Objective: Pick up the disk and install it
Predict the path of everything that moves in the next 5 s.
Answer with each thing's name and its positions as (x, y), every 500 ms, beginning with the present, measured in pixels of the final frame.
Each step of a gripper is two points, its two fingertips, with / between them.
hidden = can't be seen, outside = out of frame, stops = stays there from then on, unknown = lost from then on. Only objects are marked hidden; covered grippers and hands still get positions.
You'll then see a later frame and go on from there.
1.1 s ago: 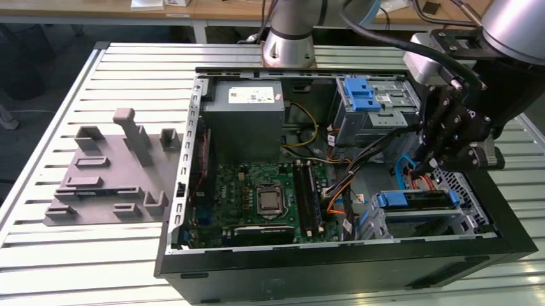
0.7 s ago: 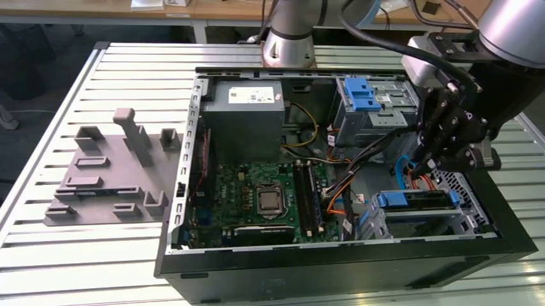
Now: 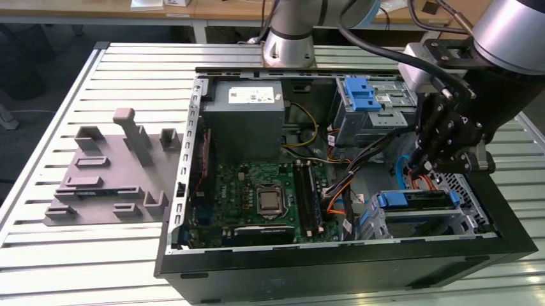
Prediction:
robot gripper: (409, 177)/(414, 178) (408, 176)/(413, 178) (408, 178)/(413, 180) (409, 181)/(413, 185) (410, 185)/(414, 191) (411, 188)/(414, 194) (411, 189)/(415, 197) (412, 191)/(416, 199) stops

